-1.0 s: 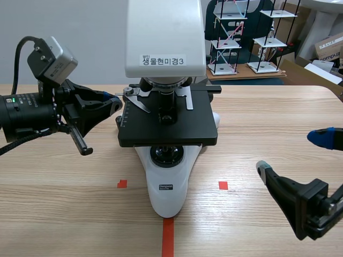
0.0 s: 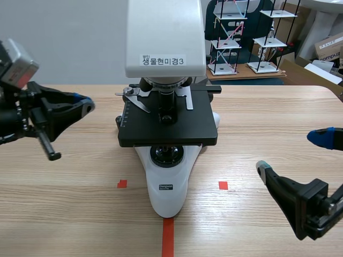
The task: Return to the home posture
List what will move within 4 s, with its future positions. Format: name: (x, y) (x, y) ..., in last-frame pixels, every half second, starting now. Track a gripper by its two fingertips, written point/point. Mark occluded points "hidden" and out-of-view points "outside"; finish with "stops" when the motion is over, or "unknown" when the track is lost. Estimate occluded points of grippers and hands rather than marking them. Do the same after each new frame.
left gripper: (92, 101)/(94, 106) (35, 126)/(47, 143) (33, 122)/(61, 167) (28, 108)/(74, 172) stops

